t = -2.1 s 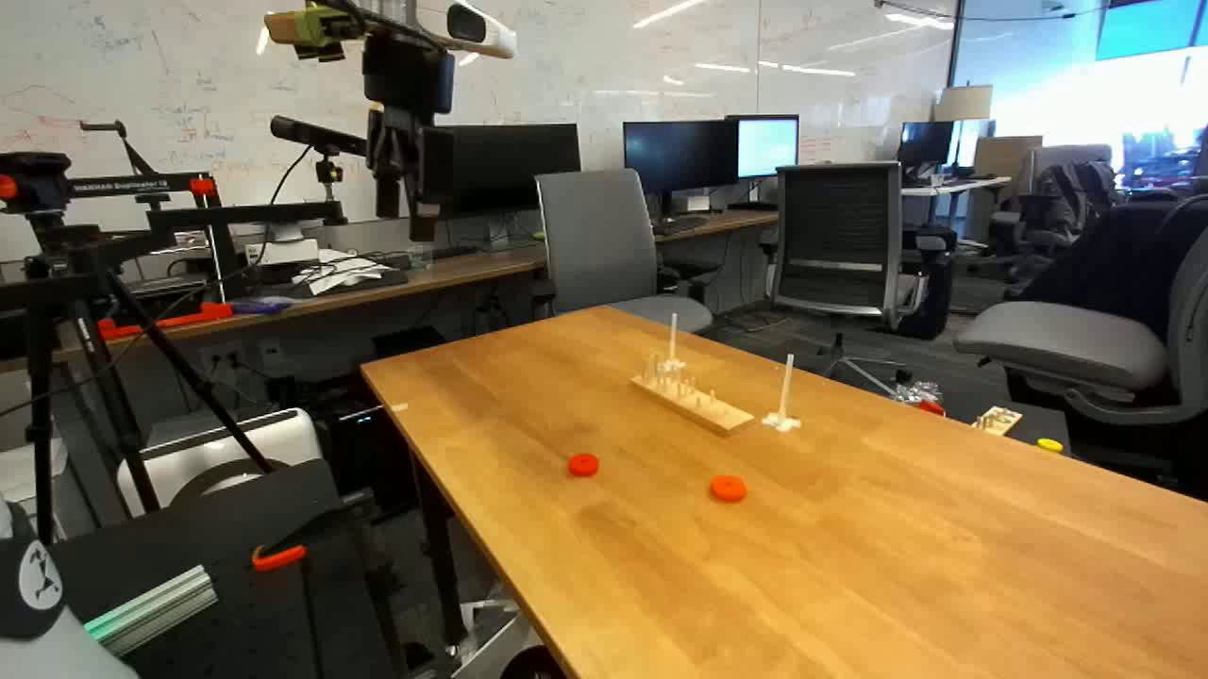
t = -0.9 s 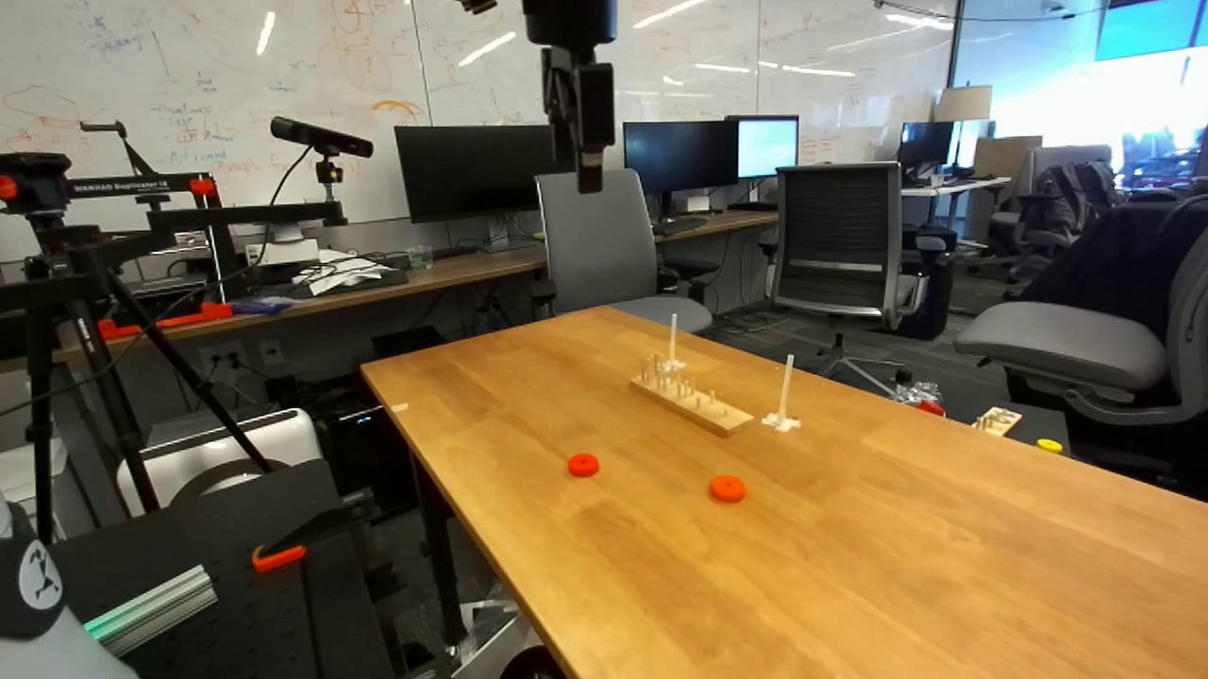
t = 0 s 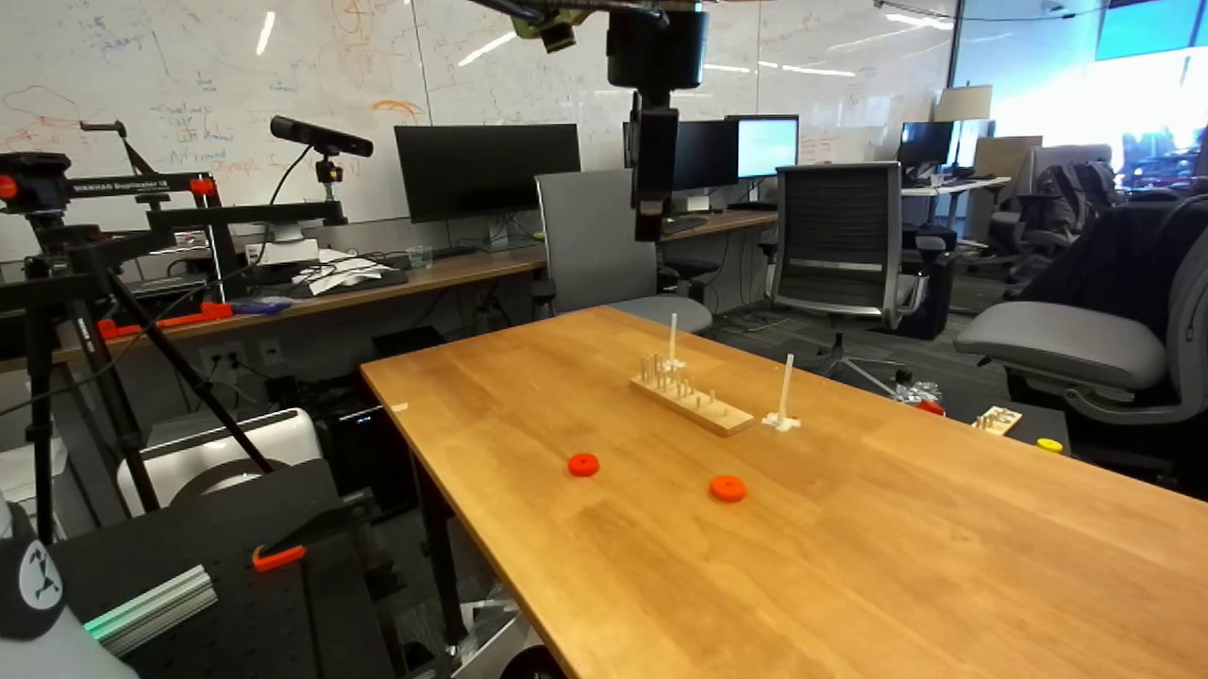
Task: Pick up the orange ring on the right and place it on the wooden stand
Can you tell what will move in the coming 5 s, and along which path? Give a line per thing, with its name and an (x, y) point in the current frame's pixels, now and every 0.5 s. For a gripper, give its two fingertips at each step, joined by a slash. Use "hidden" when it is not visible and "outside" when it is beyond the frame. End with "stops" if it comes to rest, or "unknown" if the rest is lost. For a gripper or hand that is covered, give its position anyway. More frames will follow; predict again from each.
gripper: (650, 242)/(643, 212) (693, 286)/(694, 255) (702, 358)/(697, 335) (710, 365)/(691, 348) (710, 370)/(680, 360) (717, 378)/(670, 380) (716, 377)/(655, 380) (711, 360)/(631, 367) (698, 367)/(615, 373) (653, 384)/(579, 371) (666, 365)/(595, 350)

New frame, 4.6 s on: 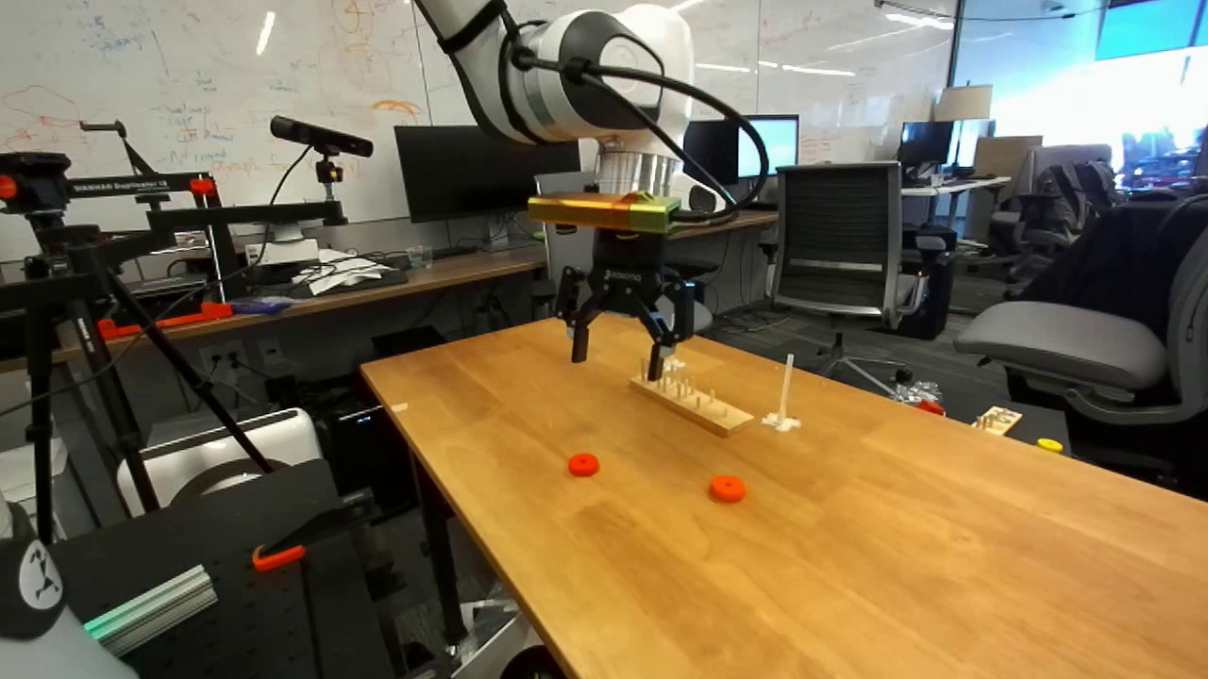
gripper: (653, 380)/(582, 364) (665, 368)/(595, 352) (692, 365)/(623, 350) (742, 397)/(671, 376) (756, 434)/(686, 407) (750, 438)/(683, 410) (762, 448)/(699, 419) (754, 482)/(694, 448) (753, 497)/(694, 461) (756, 501)/(696, 464) (744, 505)/(707, 480)

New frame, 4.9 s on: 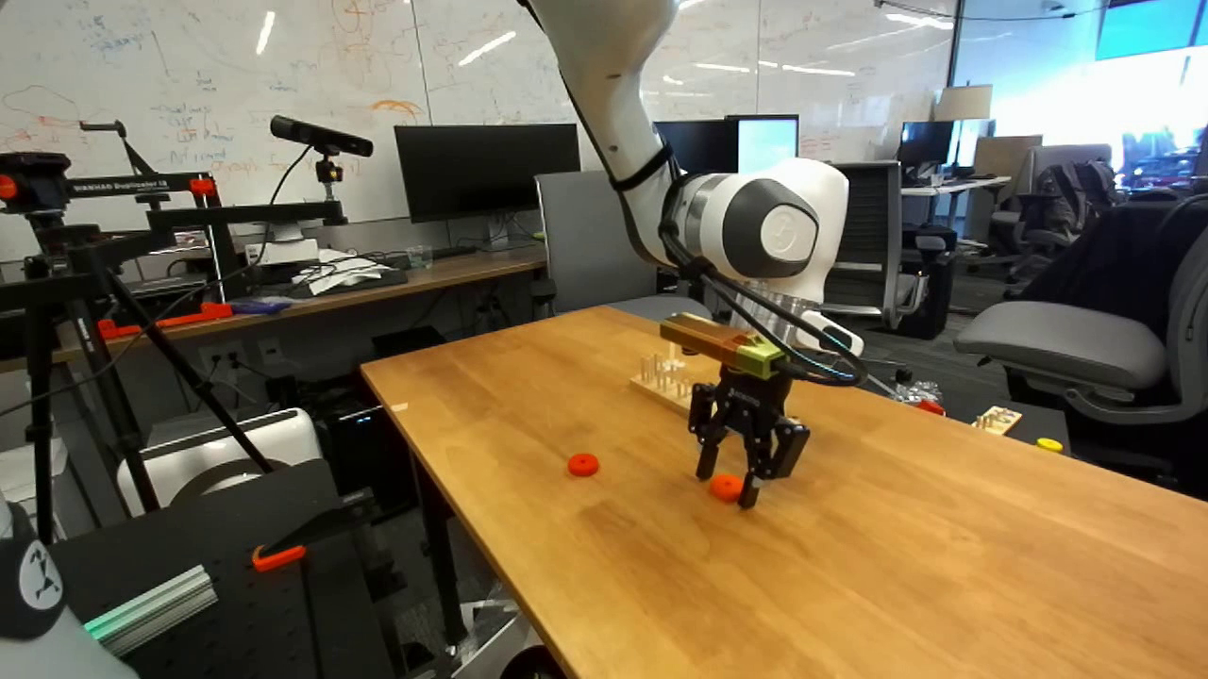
orange ring: (727, 488) (716, 453) (705, 418) (694, 385) (684, 365) (688, 371) (694, 382) (697, 389) stops
gripper: (746, 506)/(705, 479) (738, 497)/(712, 480) (726, 449)/(701, 434) (705, 395)/(682, 383) (695, 372)/(673, 362) (699, 379)/(679, 369) (706, 392)/(686, 381) (708, 399)/(689, 388) stops

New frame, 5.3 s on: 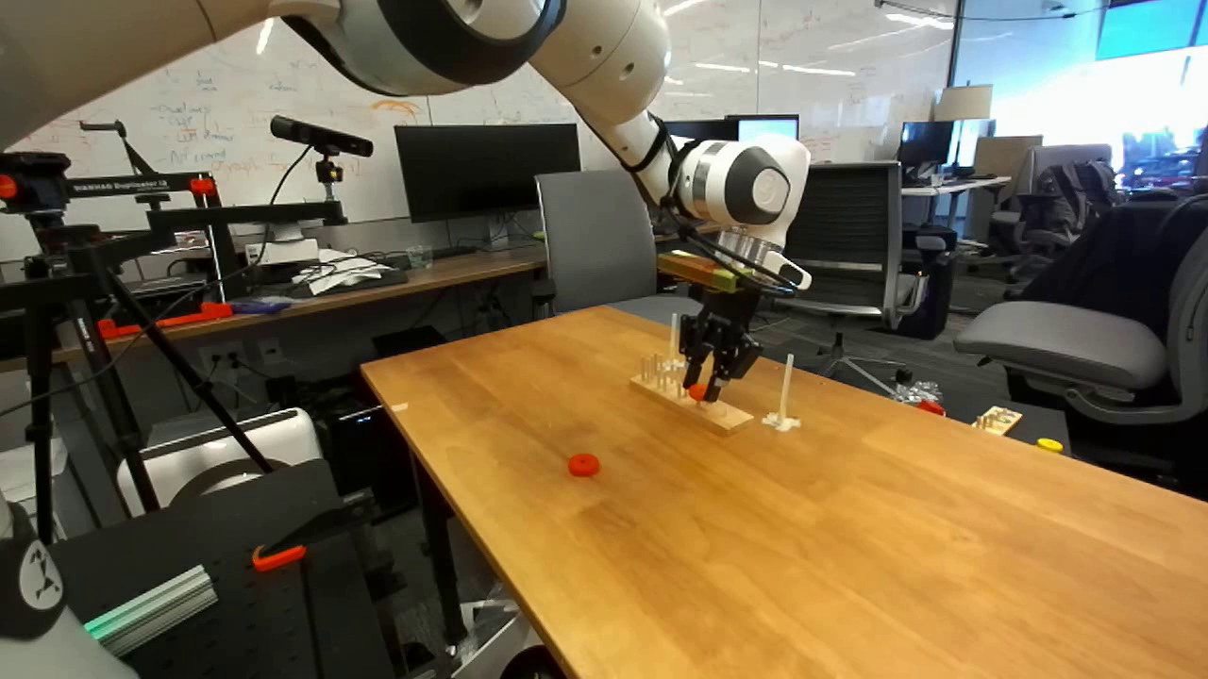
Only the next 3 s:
gripper: (710, 402)/(691, 391) (708, 403)/(689, 392) (703, 406)/(684, 395) (701, 417)/(678, 403) (736, 390)/(690, 367) (774, 325)/(719, 306) (771, 300)/(712, 284)

